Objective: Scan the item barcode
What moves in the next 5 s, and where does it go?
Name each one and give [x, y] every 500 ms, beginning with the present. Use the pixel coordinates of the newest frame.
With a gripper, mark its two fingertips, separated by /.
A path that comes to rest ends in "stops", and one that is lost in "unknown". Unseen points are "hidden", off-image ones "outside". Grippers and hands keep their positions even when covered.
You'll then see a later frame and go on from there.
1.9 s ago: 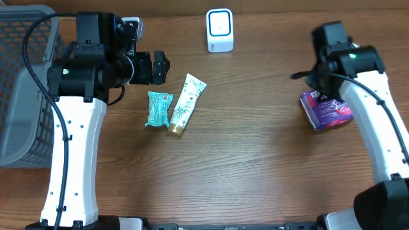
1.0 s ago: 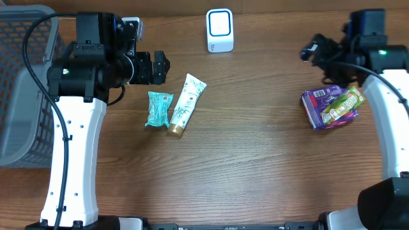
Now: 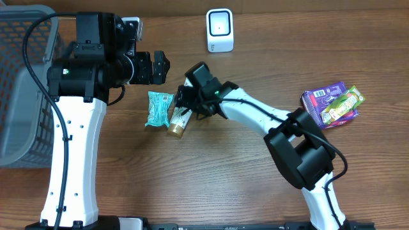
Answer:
white tube with gold cap: [187, 105] [185, 107] [231, 109] [237, 116] [240, 116] [242, 115] [229, 114] [217, 114] [217, 114] [218, 114] [213, 118]
right gripper: [178, 101]/[193, 111] [181, 109]/[190, 111] [231, 103]/[238, 107] [226, 102]/[240, 103] [228, 114]/[243, 111] [231, 128]/[246, 123] [228, 117]/[237, 117] [223, 114]/[230, 117] [197, 121]/[220, 121] [206, 132]/[222, 128] [208, 126]/[222, 125]

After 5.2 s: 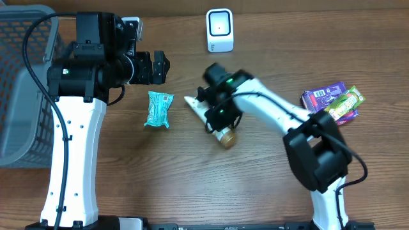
white tube with gold cap: [210, 120] [209, 123] [209, 122] [211, 118] [211, 118] [217, 116] [220, 116] [220, 116] [220, 115] stops
right gripper: [208, 124]/[221, 124] [208, 120]/[232, 122] [210, 114]/[239, 118] [214, 105]/[241, 109] [203, 118]/[223, 120] [207, 123]/[225, 123] [211, 122]/[228, 122] [212, 118]/[230, 118] [215, 115]/[233, 116] [224, 105]/[242, 109] [217, 132]/[235, 131]

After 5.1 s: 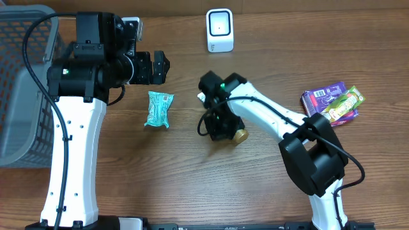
white tube with gold cap: [223, 114] [226, 102] [227, 96] [224, 96] [225, 99] [232, 104] [238, 109] [235, 109] [236, 111] [252, 67] [250, 50]
right gripper: [216, 137]/[234, 134] [239, 101]/[254, 106] [242, 83]/[261, 94] [230, 93]/[248, 106] [226, 103]/[237, 113] [233, 103]/[242, 111] [241, 104]/[247, 110] [229, 114]/[242, 118] [236, 116]/[243, 119] [249, 79]/[252, 82] [247, 64]/[251, 68]

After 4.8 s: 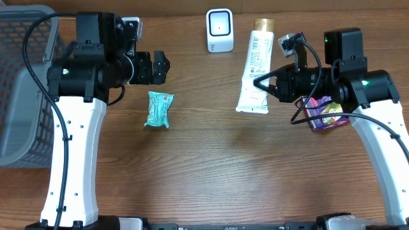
white tube with gold cap: [258, 67] [239, 24] [230, 17] [233, 19] [234, 21] [233, 29] [259, 45] [308, 66] [323, 81] stops
right gripper: [254, 80]/[256, 84] [238, 40]/[243, 45] [226, 22]/[235, 24] [229, 24]/[238, 26] [230, 25]/[239, 28] [230, 32]/[239, 35] [256, 47]/[264, 52] [301, 67]/[308, 74] [296, 70]/[310, 82] [219, 86]/[238, 99] [168, 108]/[180, 119]

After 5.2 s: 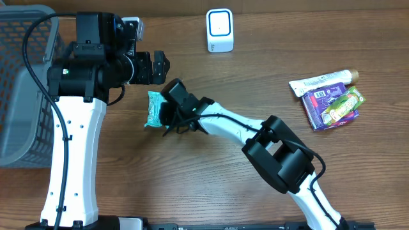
teal wipes packet: [159, 109] [187, 114] [221, 110] [226, 107] [225, 108] [222, 111] [225, 114] [240, 77] [243, 48] [236, 11] hidden
right gripper: [160, 112]/[169, 125] [189, 112]/[195, 121] [225, 97]/[235, 105] [235, 86]/[247, 94] [244, 91]/[257, 95] [224, 102]/[235, 105] [232, 103]/[238, 107] [251, 65]/[253, 69] [251, 43]/[253, 47] [235, 11]/[240, 15] [224, 8]/[230, 9]

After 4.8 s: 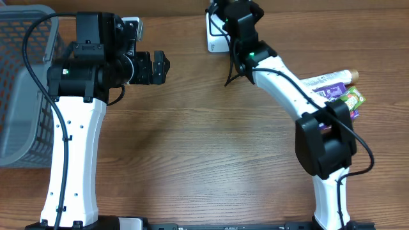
teal wipes packet: hidden [222, 18] [222, 18] hidden [311, 66] [318, 86] [294, 55] stops
right gripper: [229, 4]/[235, 5] [217, 15]/[223, 16] [216, 15]/[222, 16] [225, 15]/[231, 17] [314, 63]/[318, 68] [327, 83]/[333, 90] [336, 66]/[350, 78] [322, 79]/[330, 96] [331, 73]/[371, 77] [316, 110]/[357, 109] [306, 127]/[343, 125]

